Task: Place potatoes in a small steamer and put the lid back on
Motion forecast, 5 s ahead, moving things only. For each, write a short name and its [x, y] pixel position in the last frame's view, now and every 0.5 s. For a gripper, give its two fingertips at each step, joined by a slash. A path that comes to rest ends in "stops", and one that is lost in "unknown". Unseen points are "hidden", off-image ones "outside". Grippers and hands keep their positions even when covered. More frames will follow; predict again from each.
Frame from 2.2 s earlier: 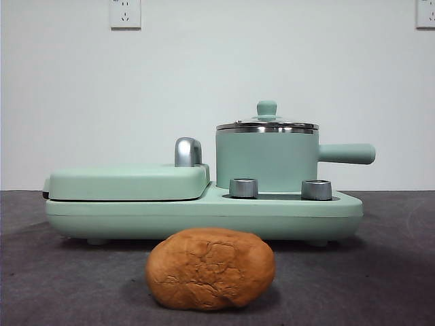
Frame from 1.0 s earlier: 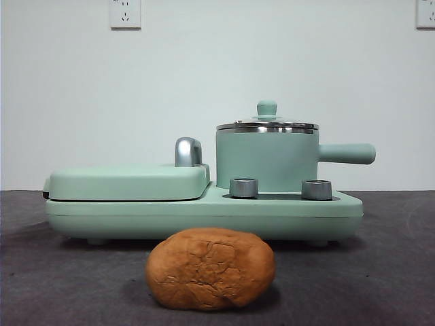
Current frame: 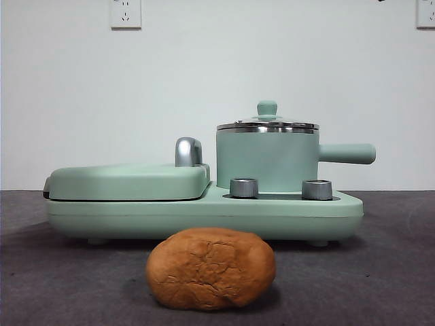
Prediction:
left gripper: outside outside outside outside [219, 29]/[241, 16] [257, 68]/[280, 60] [264, 101]/[286, 96] [260, 110]/[281, 107] [259, 115]/[280, 112] [266, 114]/[279, 111] [267, 105]/[278, 102]

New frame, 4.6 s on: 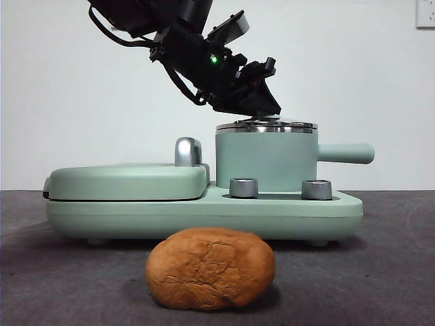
brown potato: [211, 269] [211, 269] [211, 269] [211, 269] [211, 269] [211, 269] [211, 269] [211, 269] [211, 269] [211, 269] [217, 250]
glass lid with green knob: [266, 121] [266, 112] [262, 92] [241, 35] [197, 5] [121, 6] [52, 17] [48, 19] [45, 21] stops
left gripper: [268, 114]/[279, 111] [267, 104]/[278, 100] [263, 82]/[274, 78] [251, 31]/[263, 28] outside outside outside outside outside outside outside
right gripper: outside outside outside outside outside outside [340, 22]/[357, 46] [271, 100]/[289, 112] [207, 178]/[226, 177] [206, 242]/[226, 230] [215, 248]/[236, 234]

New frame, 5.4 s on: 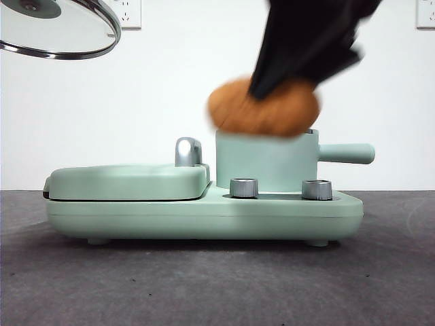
brown potato: [264, 107] [291, 31] [282, 55] hidden hidden hidden hidden hidden hidden hidden hidden
glass lid with green knob: [41, 22] [42, 22] [43, 21] [43, 20] [43, 20] [43, 20] [41, 23] [46, 30] [82, 34] [148, 50] [220, 79]
left gripper: outside outside outside outside outside outside outside outside outside [153, 27]/[168, 23] [223, 64]/[236, 60]
right gripper: [256, 96]/[280, 98] [280, 23]/[301, 28] [273, 48]/[291, 53] [267, 95]/[284, 98] [262, 141]/[278, 143] [255, 137]/[276, 140] [291, 46]/[316, 52] [355, 8]/[383, 18] [394, 16]/[423, 27] outside outside

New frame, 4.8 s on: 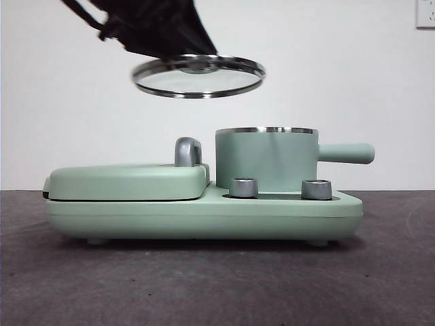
glass lid with green knob: [198, 74] [255, 87] [268, 113] [266, 117] [267, 118] stops
left gripper: [203, 58]/[216, 54] [257, 76]/[269, 72] [271, 106]/[282, 103] [267, 110]/[279, 107] [268, 113]/[280, 109] [266, 114]/[280, 110] [228, 97]/[249, 90] [143, 60]/[165, 45] [76, 58]/[99, 39] [61, 59]/[66, 53] outside

